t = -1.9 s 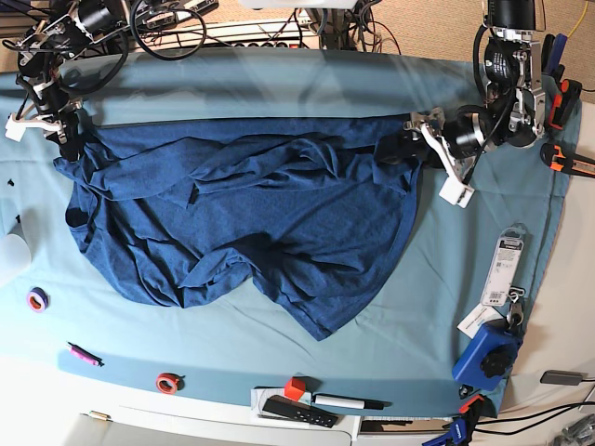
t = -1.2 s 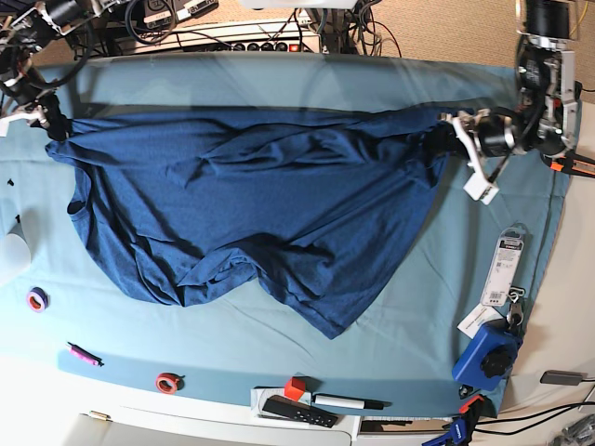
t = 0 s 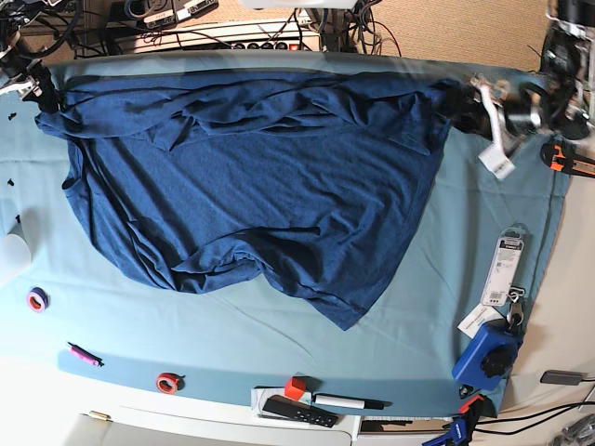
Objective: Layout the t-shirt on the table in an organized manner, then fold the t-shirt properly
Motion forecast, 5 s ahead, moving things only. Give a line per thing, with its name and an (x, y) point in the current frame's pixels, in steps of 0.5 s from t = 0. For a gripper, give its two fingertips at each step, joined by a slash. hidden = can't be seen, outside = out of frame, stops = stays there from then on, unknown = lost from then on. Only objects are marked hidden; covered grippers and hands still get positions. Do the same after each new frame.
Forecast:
robot's left gripper: (456, 127)/(441, 115) (525, 180)/(509, 172) (524, 182)/(508, 173) (509, 206)/(493, 198) (360, 288)/(342, 270) (253, 313)/(237, 294) (265, 292)/(251, 274) (246, 293)/(244, 292) (243, 319)/(231, 303) (255, 318)/(241, 302) (261, 313)/(247, 298)
robot's right gripper: (62, 106)/(58, 100) (55, 118)/(50, 112) (53, 105)/(49, 99) (15, 178)/(7, 174) (169, 204)/(159, 206) (193, 195)/(183, 198) stops

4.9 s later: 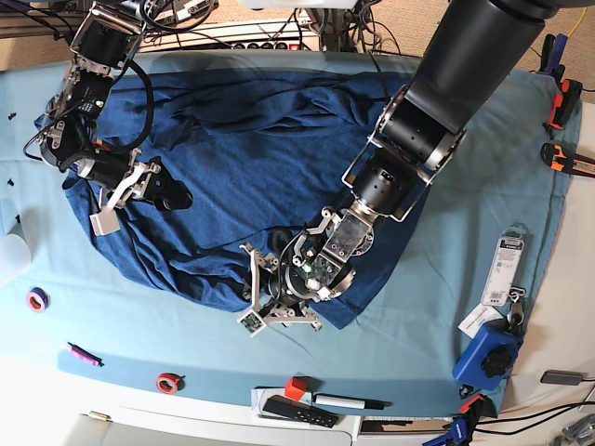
blue t-shirt: (257, 183) (255, 185) (253, 186) (252, 190) stops
robot's left gripper: (261, 315)/(247, 300) (263, 298)/(260, 295) (250, 345)/(249, 344) (244, 371)/(243, 370) (253, 384)/(237, 367) (340, 348)/(324, 335) (363, 317)/(346, 308) (350, 335)/(332, 333) (351, 312)/(333, 310) (304, 307)/(286, 303) (297, 334)/(297, 334)
robot's right gripper: (192, 196)/(182, 199) (192, 196)/(182, 199) (192, 196)/(182, 198) (192, 196)/(182, 198) (192, 196)/(182, 199) (124, 227)/(111, 225) (95, 249)/(82, 243) (95, 248)/(80, 242) (104, 247)/(86, 242) stops

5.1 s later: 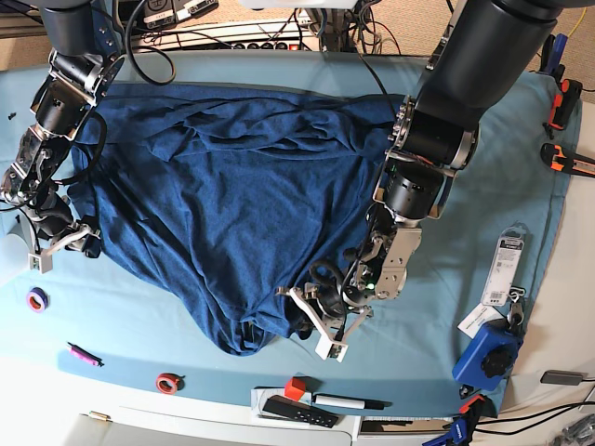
blue t-shirt: (250, 193) (251, 194) (251, 194) (251, 194) (250, 196) (247, 201) (245, 203) (244, 193) (250, 184) (255, 180) (255, 180)
robot's left gripper: (298, 332)/(297, 332) (317, 336)/(317, 336) (344, 337)/(344, 337) (342, 336)/(342, 336) (345, 337)/(344, 337) (375, 345)/(374, 345) (415, 349)/(415, 349) (442, 353)/(442, 353) (465, 305)/(465, 305) (459, 253)/(459, 253) (453, 242)/(452, 242)
robot's right gripper: (104, 248)/(86, 243) (101, 254)/(83, 249) (109, 260)/(84, 251) (116, 254)/(92, 244) (118, 250)/(117, 249) (83, 259)/(82, 259) (90, 271)/(89, 270) (61, 246)/(60, 246) (52, 240)/(51, 239) (62, 197)/(61, 196) (60, 188)/(60, 188)

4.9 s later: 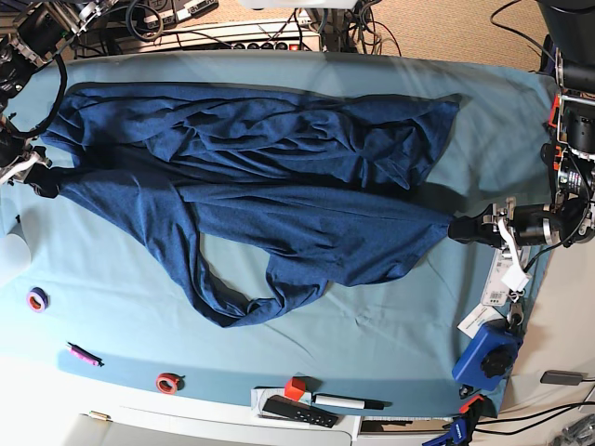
blue t-shirt: (255, 180) (255, 179) (255, 178) (255, 178) (255, 178) (255, 178) (255, 178) (255, 178) (258, 179) (260, 177) (268, 169)
orange and black utility knife: (575, 162) (575, 162) (575, 162) (575, 162) hidden hidden hidden (556, 138) stops
robot's left gripper: (453, 243)/(453, 243) (458, 242)/(447, 238) (517, 248)/(506, 245) (513, 171)/(501, 168) (502, 147)/(490, 141) (484, 134)/(473, 127) (460, 131)/(448, 122) (443, 118)/(431, 109) (457, 131)/(456, 130) (467, 131)/(466, 130) (484, 109)/(483, 109)
robot's right gripper: (60, 188)/(60, 188) (67, 190)/(52, 187) outside (27, 93)/(22, 85) (57, 115)/(58, 105) (89, 125)/(89, 124) (89, 125)/(89, 124) (89, 125)/(89, 124) (89, 125)/(89, 124) (83, 111)/(83, 110) (96, 100)/(96, 99)

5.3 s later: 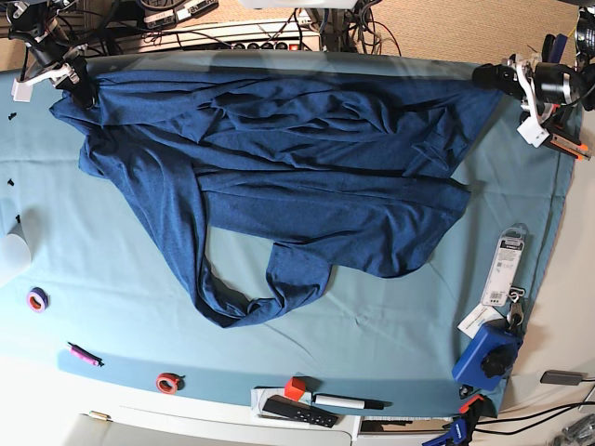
blue t-shirt: (272, 164) (271, 164) (271, 164) (271, 164) (271, 164) (271, 164) (272, 165) (273, 165) (278, 156) stops
robot's left gripper: (478, 87)/(477, 87) (480, 94)/(469, 86) (486, 125)/(475, 116) (550, 205)/(537, 197) (559, 218)/(546, 211) (559, 218)/(546, 211) (557, 218)/(545, 211) (562, 234)/(549, 227) (564, 240)/(552, 233) (564, 240)/(552, 233) (534, 230)/(523, 224)
robot's right gripper: (96, 100)/(95, 100) (96, 100)/(95, 100) (79, 109)/(72, 103) (1, 160)/outside (103, 309)/(87, 307) (228, 323)/(204, 319) (200, 301)/(199, 301) (230, 313)/(230, 313) (253, 203)/(252, 203) (331, 147)/(330, 148) (336, 192)/(308, 212)

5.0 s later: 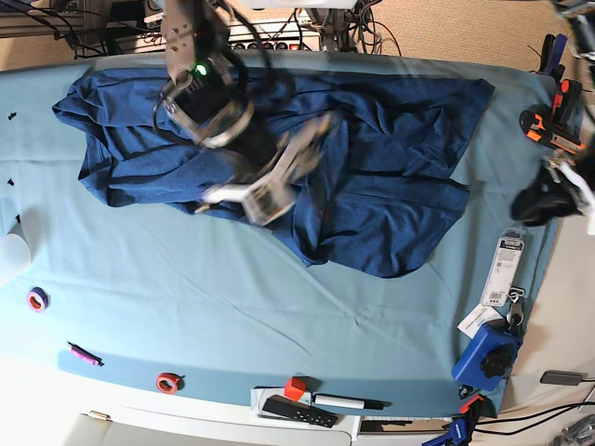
blue t-shirt: (279, 154) (279, 154) (284, 156) (291, 158) stops
robot's left gripper: (534, 230)/(523, 224) (506, 222)/(496, 217) (507, 226)/(497, 221) stops
robot's right gripper: (336, 192)/(308, 212) (320, 257)/(294, 265) (301, 244)/(298, 245) (346, 242)/(343, 244) (333, 246)/(322, 252) (329, 251)/(312, 260) (303, 240)/(287, 245) (302, 243)/(301, 243) (357, 253)/(356, 253) (314, 235)/(291, 244) (314, 234)/(310, 235)

